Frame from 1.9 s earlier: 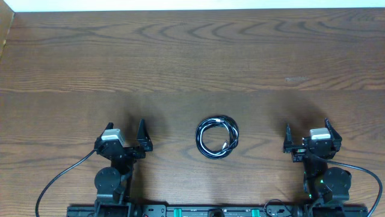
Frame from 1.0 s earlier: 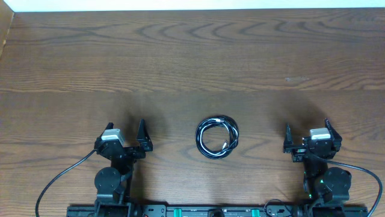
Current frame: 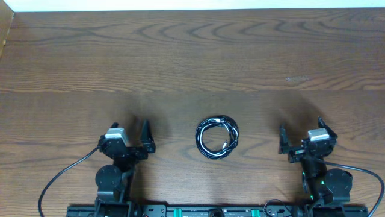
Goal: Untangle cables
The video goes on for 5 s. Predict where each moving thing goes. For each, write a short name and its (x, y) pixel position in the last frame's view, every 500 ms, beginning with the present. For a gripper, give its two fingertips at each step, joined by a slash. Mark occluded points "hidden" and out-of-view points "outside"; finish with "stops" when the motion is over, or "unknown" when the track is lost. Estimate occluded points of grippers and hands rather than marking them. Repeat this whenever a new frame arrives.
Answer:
white cable: (217, 137) (217, 137) (217, 137) (217, 137) (216, 137) (213, 137) (210, 136) (223, 119) (219, 105) (223, 106) (223, 106)
black cable with USB plug: (217, 137) (217, 137) (217, 137) (217, 137) (217, 137) (214, 137) (211, 136) (218, 115) (214, 98) (227, 104) (228, 104)
long black cable: (217, 137) (217, 137) (217, 137) (217, 137) (217, 137) (213, 137) (210, 136) (217, 116) (213, 100) (227, 106) (228, 106)
robot's left gripper: (122, 122)/(150, 121) (135, 116)/(160, 116) (150, 118)/(171, 119) (149, 126)/(172, 127) (148, 125)/(172, 128) (144, 129)/(169, 131) (144, 131)/(169, 133) (156, 134)/(157, 134) (153, 131)/(162, 132) (149, 131)/(165, 132) (151, 133)/(163, 134)
robot's right gripper: (281, 125)/(315, 118) (271, 120)/(302, 108) (249, 116)/(269, 110) (230, 144)/(251, 133) (218, 120)/(240, 109) (231, 134)/(251, 127) (225, 129)/(227, 128) (220, 112)/(220, 112) (209, 84)/(209, 84) (222, 118)/(248, 105) (218, 114)/(235, 106)

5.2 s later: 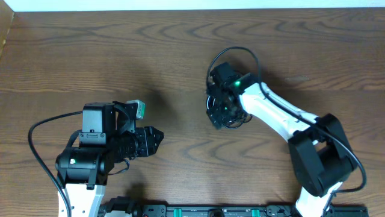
white cable: (223, 106) (222, 106) (222, 107) (204, 102) (184, 109) (182, 118) (182, 118) (181, 117) (179, 120) (203, 112) (243, 98)
black cable with USB plug: (229, 104) (228, 105) (228, 105) (213, 101) (188, 108) (185, 115) (185, 115) (183, 115) (180, 117) (202, 109) (240, 98)
long black cable: (228, 106) (228, 106) (227, 107) (210, 103) (183, 111) (181, 119) (181, 119) (180, 119) (178, 122) (201, 113) (238, 102)
robot's left gripper: (151, 133)/(163, 134) (153, 137)/(165, 137) (150, 136)/(162, 136) (150, 136)/(162, 136) (150, 136)/(162, 136) (144, 126)/(159, 126) (141, 123)/(158, 122) (140, 127)/(159, 125) (140, 128)/(160, 127) (141, 130)/(159, 128) (182, 118)/(194, 124)
robot's right gripper: (212, 123)/(230, 112) (205, 128)/(220, 116) (209, 126)/(220, 118) (202, 107)/(202, 107) (230, 73)/(230, 73) (203, 107)/(221, 93) (183, 117)/(192, 106) (187, 125)/(202, 114) (190, 126)/(193, 124) (217, 115)/(217, 115) (224, 83)/(224, 83)

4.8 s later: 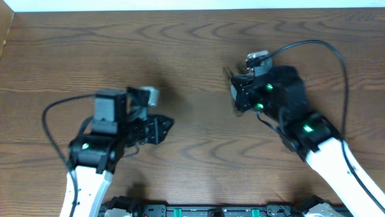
white cable: (241, 92) (247, 107) (255, 107) (263, 106) (268, 106) (267, 106) (267, 106) (266, 106) (266, 106) (251, 107) (211, 108)
black cable with USB plug: (239, 90) (243, 112) (252, 108) (261, 104) (266, 102) (266, 102) (266, 102) (266, 102) (266, 102) (250, 103) (211, 105)
long black cable: (239, 92) (236, 118) (232, 118) (228, 119) (226, 119) (226, 119) (227, 119) (227, 119) (227, 119) (213, 117) (177, 112)
robot's left gripper: (164, 119)/(173, 121) (196, 122)/(209, 131) (200, 104)/(215, 114) (235, 103)/(248, 115) (236, 110)/(248, 120) (229, 111)/(241, 115) (221, 108)/(235, 110) (216, 104)/(230, 105) (216, 107)/(229, 107) (225, 111)/(226, 111) (190, 89)/(191, 89)
robot's right gripper: (232, 79)/(232, 79) (219, 97)/(240, 86) (270, 96)/(303, 98) (264, 100)/(297, 96) (262, 99)/(295, 93) (261, 99)/(294, 92) (260, 100)/(292, 93) (260, 101)/(292, 95) (259, 103)/(291, 96) stops

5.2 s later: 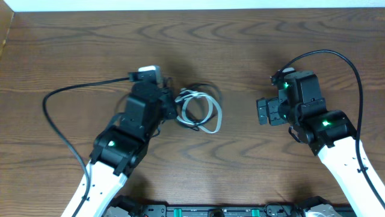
white cable: (198, 108) (195, 115) (195, 115) (194, 116) (194, 118) (240, 95) (270, 91) (271, 96) (261, 103) (243, 109) (241, 111)
black cable with USB plug: (198, 105) (195, 109) (195, 110) (194, 112) (193, 113) (235, 106) (251, 99) (253, 106) (250, 115) (243, 124) (244, 132)
long black cable: (165, 110) (159, 120) (159, 121) (159, 122) (159, 122) (176, 120) (185, 115) (183, 111) (181, 111) (179, 115) (179, 115)
robot's left gripper: (169, 89)/(170, 89) (173, 97)/(174, 97) (172, 103)/(173, 103) (172, 104)/(173, 104) (172, 107)/(173, 106) (169, 110)/(170, 110) (149, 117)/(150, 117) (116, 123)/(117, 123) (159, 107)/(164, 107) (171, 113)/(189, 118) (177, 114)/(194, 122)
robot's right gripper: (259, 104)/(290, 98) (231, 113)/(255, 103) (203, 121)/(219, 109) (199, 119)/(209, 112) (204, 116)/(204, 116) (271, 79)/(271, 79) (347, 73)/(347, 73) outside (306, 65)/(306, 65) (251, 103)/(275, 101) (234, 121)/(250, 113)

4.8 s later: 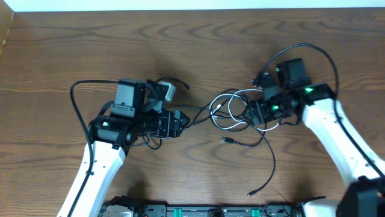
white cable: (242, 111) (241, 112) (241, 112) (241, 112) (239, 113) (238, 113) (237, 115) (225, 110) (210, 104) (205, 103) (204, 103)
black cable with USB plug: (244, 132) (244, 132) (244, 132) (244, 132) (244, 132) (244, 133) (243, 133) (238, 120) (231, 104) (229, 101) (229, 101)
long black cable: (179, 115) (179, 115) (179, 115) (179, 115) (179, 114) (179, 114) (179, 114) (176, 112) (173, 111) stops
robot's left gripper: (174, 113)/(191, 120) (177, 115)/(194, 122) (177, 115)/(194, 123) (177, 116)/(194, 123) (177, 116)/(194, 123) (177, 116)/(194, 123) (177, 116)/(194, 123) (177, 116)/(194, 124) (177, 116)/(194, 124) (169, 115)/(188, 122) (156, 109)/(177, 115)
robot's right gripper: (243, 115)/(260, 110) (224, 119)/(233, 113) (220, 113)/(228, 109) (225, 110)/(230, 108) (223, 111)/(224, 110) (221, 113)/(223, 112) (225, 115)/(225, 115) (228, 36)/(228, 36) outside (246, 57)/(279, 46) (214, 88)/(238, 77)

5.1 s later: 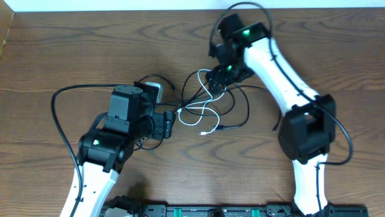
white cable: (203, 102) (203, 102) (201, 101) (246, 105) (322, 115) (329, 71) (334, 45) hidden hidden hidden hidden
robot's left gripper: (155, 110)/(176, 116) (153, 114)/(175, 120) (153, 115)/(175, 121) (153, 117)/(175, 122) (153, 117)/(175, 122) (153, 119)/(174, 124) (152, 122)/(174, 127) (151, 129)/(173, 134) (151, 129)/(173, 134) (151, 127)/(173, 132) (135, 114)/(163, 111)
robot's right gripper: (210, 93)/(232, 81) (199, 101)/(208, 94) (210, 86)/(210, 86) (243, 38)/(243, 38) (324, 52)/(324, 52) (326, 18)/(326, 18) outside outside outside (350, 50)/(366, 67) (247, 64)/(267, 56)

